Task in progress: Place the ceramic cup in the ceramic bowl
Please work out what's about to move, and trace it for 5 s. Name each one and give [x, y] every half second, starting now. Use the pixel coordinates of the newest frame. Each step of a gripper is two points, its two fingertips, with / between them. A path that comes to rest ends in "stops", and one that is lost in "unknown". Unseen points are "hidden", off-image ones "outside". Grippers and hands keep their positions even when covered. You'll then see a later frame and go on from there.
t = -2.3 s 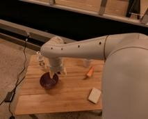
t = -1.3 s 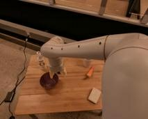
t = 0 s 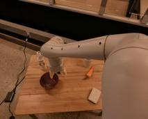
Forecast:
robot's right gripper: [52, 78]/[66, 76] [52, 78]/[66, 76] [54, 78]/[68, 76] [63, 72]/[76, 69] [67, 65]/[80, 63] [71, 62]/[83, 60] [75, 61]/[86, 58] [76, 60]/[86, 57] [79, 61]/[88, 57] [81, 60]/[83, 59] [79, 57]/[80, 57]

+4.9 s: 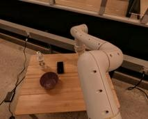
white ceramic cup: hidden hidden hidden [61, 65] [52, 70] [48, 76] [49, 76] [48, 77] stops
robot's right gripper: [79, 58]/[80, 57] [74, 58]/[75, 58] [64, 62]/[64, 61] [55, 67]/[55, 66] [47, 72]/[48, 71] [43, 78]/[44, 77] [44, 80]/[45, 79] [43, 82]/[44, 81] [43, 87]/[47, 79] [41, 90]/[48, 75] [40, 89]/[48, 73]

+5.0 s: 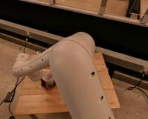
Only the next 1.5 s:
robot's right gripper: [40, 89]/[48, 73] [39, 82]/[48, 67] [46, 70]/[58, 58] [51, 65]/[65, 55]

